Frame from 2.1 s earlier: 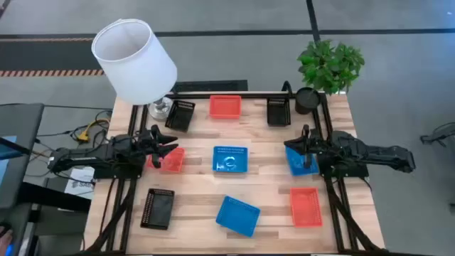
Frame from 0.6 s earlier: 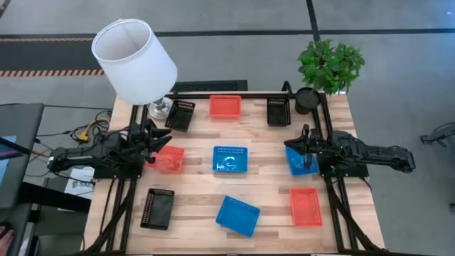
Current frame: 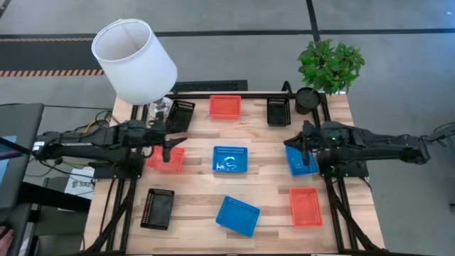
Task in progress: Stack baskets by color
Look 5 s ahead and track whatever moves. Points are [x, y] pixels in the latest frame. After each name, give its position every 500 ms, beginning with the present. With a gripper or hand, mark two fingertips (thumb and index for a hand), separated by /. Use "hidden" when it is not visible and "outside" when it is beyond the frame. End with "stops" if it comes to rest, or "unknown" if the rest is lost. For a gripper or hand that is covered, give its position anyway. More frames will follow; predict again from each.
blue plastic basket: [301, 159] [301, 159] [301, 159] [301, 159] [299, 158] [287, 153] [264, 149] [239, 150] [229, 153] stops
robot's left gripper: [186, 131]/[188, 138] [192, 124]/[195, 132] [193, 127]/[195, 137] [192, 128]/[195, 137] [192, 128]/[195, 137] [192, 128]/[195, 137] [192, 131]/[194, 140] [191, 135]/[192, 145] stops
robot's right gripper: [283, 143]/[283, 142] [288, 148]/[288, 145] [294, 148]/[292, 137] [294, 149]/[292, 139] [294, 149]/[293, 143] [296, 142]/[296, 141] [269, 138]/[270, 138] [248, 151]/[248, 151] [244, 151]/[245, 151] stops

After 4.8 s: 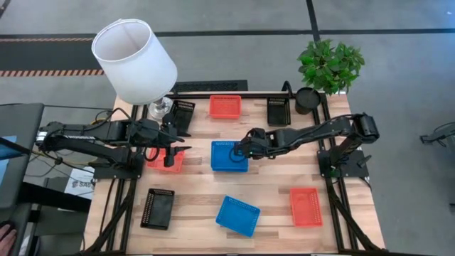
blue plastic basket: [230, 155] [229, 157] [229, 158] [228, 159] [227, 163] stops
robot's left gripper: [191, 137]/[191, 147] [191, 137]/[191, 147] [191, 137]/[191, 146] [191, 137]/[191, 146] [191, 137]/[191, 146] [191, 137]/[191, 147] [191, 137]/[191, 147] [187, 138]/[188, 148] [178, 144]/[177, 153] stops
robot's right gripper: [243, 152]/[246, 153] [242, 153]/[248, 154] [239, 152]/[248, 152] [243, 151]/[245, 151] [242, 153]/[242, 153] [243, 159]/[243, 159] [242, 155]/[247, 155] [245, 150]/[252, 149] [261, 146]/[267, 141] [273, 150]/[278, 144] [279, 152]/[283, 146]

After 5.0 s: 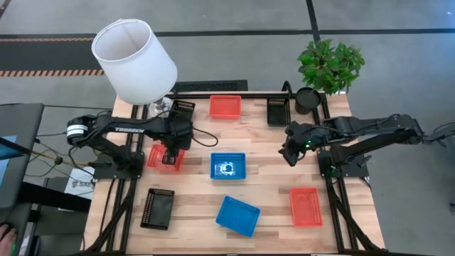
red plastic basket: [166, 158] [166, 158] [171, 154] [189, 136] [208, 118] [223, 104] stops
hand on the right: outside outside outside outside outside [205, 248]/[214, 242] [203, 246]/[212, 237] [201, 243]/[211, 232] outside outside outside
robot's left gripper: [178, 145]/[176, 153] [177, 147]/[176, 152] [179, 144]/[179, 144] [221, 119]/[221, 119] [229, 96]/[229, 96] [229, 95]/[229, 95] [228, 94]/[228, 94] [227, 89]/[227, 92] [230, 87]/[230, 92] [220, 98]/[220, 102] [196, 141]/[196, 142]
robot's right gripper: [279, 152]/[283, 146] [279, 150]/[283, 145] [279, 149]/[283, 144] [279, 148]/[282, 143] [278, 142]/[282, 138] [278, 142]/[282, 138] [278, 142]/[281, 138] [278, 142]/[281, 138] [278, 142]/[281, 138] [278, 155]/[281, 150] [279, 186]/[281, 178]

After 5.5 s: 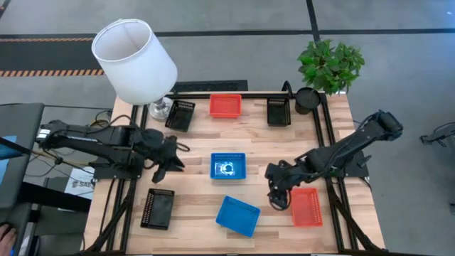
blue plastic basket: [238, 216] [238, 216] [238, 216] [235, 208] [232, 179] [231, 166] [231, 159] [231, 163] [229, 166] stops
robot's left gripper: [184, 168]/[183, 171] [177, 170]/[174, 180] [174, 173]/[170, 183] [175, 169]/[171, 180] [174, 152]/[173, 163] [172, 139]/[174, 150] stops
robot's right gripper: [267, 196]/[269, 187] [245, 206]/[248, 197] [241, 208]/[245, 200] [241, 203]/[242, 202] [233, 162]/[233, 161] [230, 145]/[230, 144] [229, 150]/[229, 150] [232, 154]/[232, 150] stops

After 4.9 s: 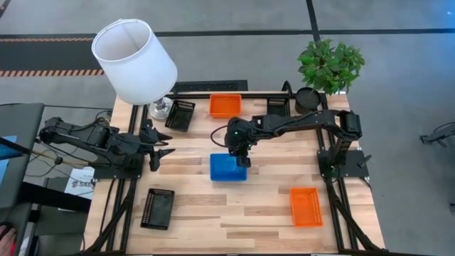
robot's left gripper: [173, 139]/[175, 149] [173, 139]/[175, 149] [173, 139]/[175, 149] [173, 140]/[175, 150] [173, 141]/[175, 151] [173, 141]/[175, 151] [173, 141]/[175, 152] [171, 145]/[173, 155] [169, 176]/[167, 186] [168, 184]/[165, 195] [169, 189]/[166, 197]
robot's right gripper: [230, 156]/[230, 152] [230, 155]/[230, 153] [230, 156]/[230, 154] [230, 156]/[230, 155] [231, 159]/[231, 159] [231, 160]/[231, 160] [233, 163]/[233, 162] [231, 162]/[231, 157] [238, 162]/[238, 154] [252, 167]/[251, 159] [262, 163]/[262, 155]

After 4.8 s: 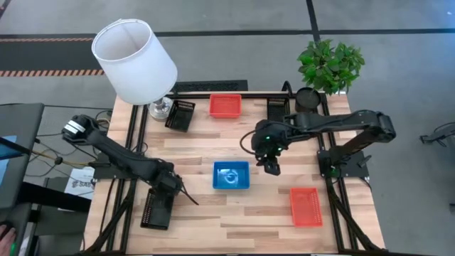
black plastic basket: [158, 209] [157, 212] [171, 210] [210, 169] [228, 128] [229, 132] [231, 132] [233, 131] [235, 131] [251, 120] [261, 111]
robot's left gripper: [168, 186]/[165, 196] [166, 196]/[166, 196] [178, 193]/[178, 193] [207, 153]/[207, 153] [215, 116]/[215, 116] [217, 119]/[217, 119] [216, 117]/[216, 117] [218, 120]/[220, 121] [217, 108]/[226, 118] [200, 84]/[211, 99] [199, 93]/[207, 105]
robot's right gripper: [257, 166]/[257, 157] [275, 159]/[274, 151] [290, 155]/[290, 149] [288, 156]/[287, 150] [269, 141]/[270, 135] [249, 129]/[254, 118] [233, 132]/[239, 119] [239, 125]/[239, 124] [245, 126]/[245, 126] [259, 118]/[259, 118] [272, 112]/[272, 112]

